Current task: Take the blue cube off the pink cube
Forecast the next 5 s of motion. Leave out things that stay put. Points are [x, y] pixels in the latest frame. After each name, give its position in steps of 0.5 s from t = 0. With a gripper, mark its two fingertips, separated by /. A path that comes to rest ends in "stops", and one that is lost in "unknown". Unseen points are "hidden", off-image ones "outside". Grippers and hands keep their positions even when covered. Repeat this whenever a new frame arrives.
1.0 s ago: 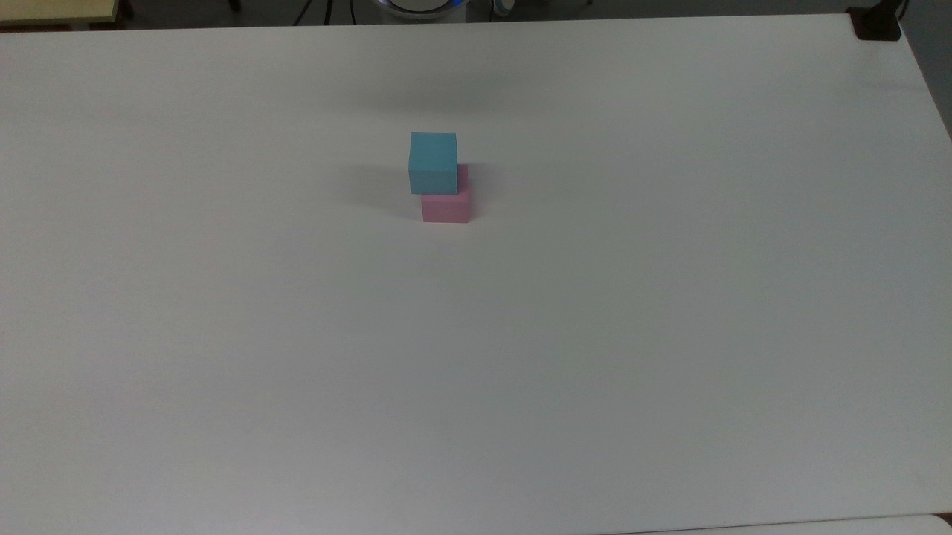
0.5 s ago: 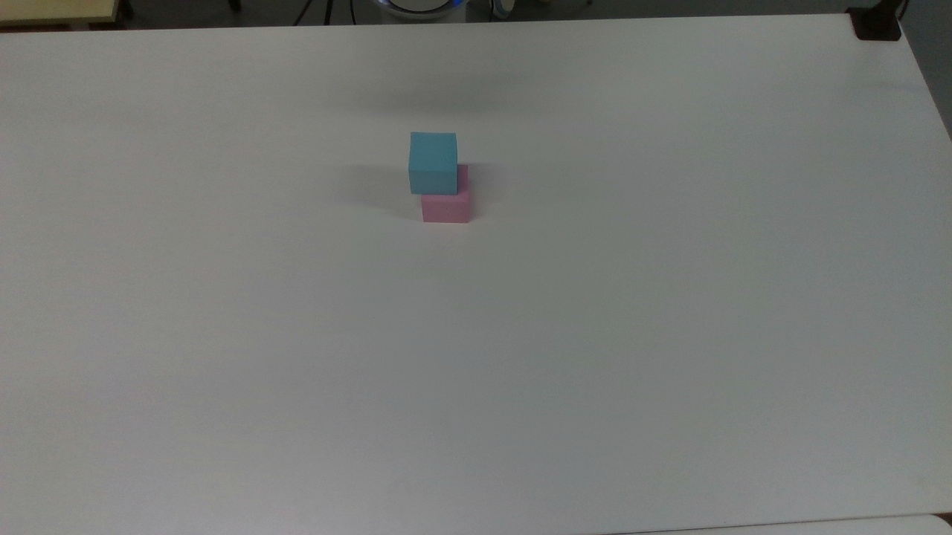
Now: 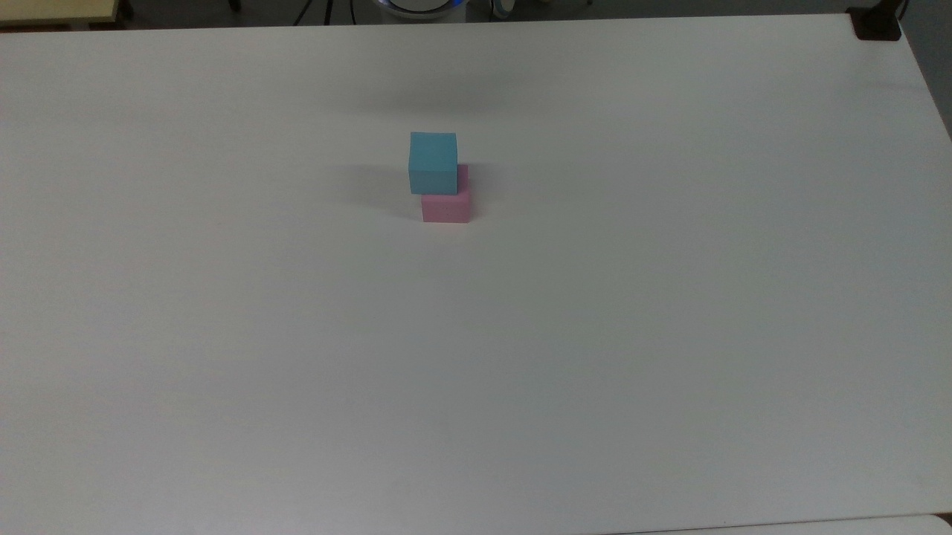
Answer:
blue cube: [433, 163] [433, 163] [433, 163] [433, 163] [433, 163] [436, 163] [437, 154] [375, 124] [272, 115] [224, 128] [230, 135]
gripper: outside outside [341, 54]/[419, 52] [383, 118]/[455, 117] [401, 150]/[469, 152] [398, 154]/[463, 159] [425, 164]/[467, 171] [362, 114]/[405, 126] [243, 111]/[286, 121] [204, 140]/[245, 142] [207, 142]/[267, 145]

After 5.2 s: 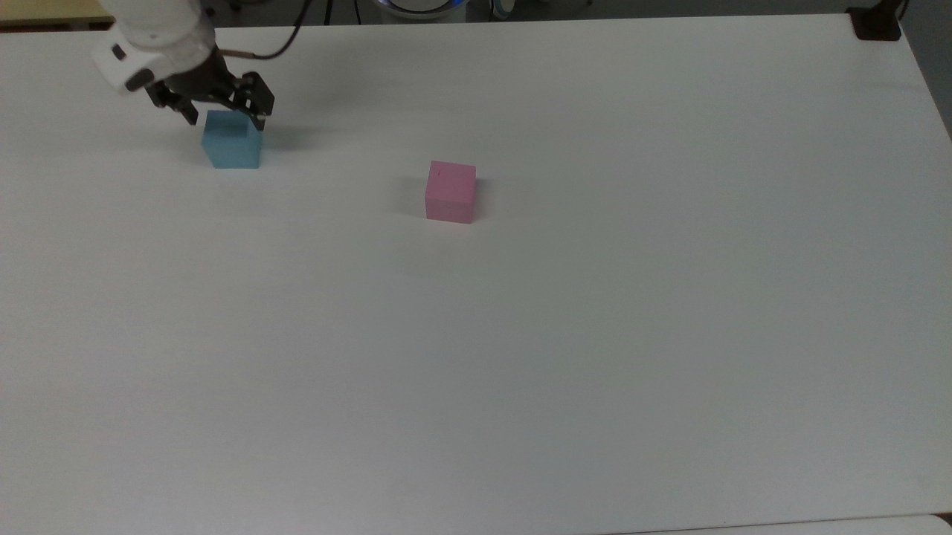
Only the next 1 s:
gripper: [199, 127]/[260, 132] [201, 6]/[274, 11] outside

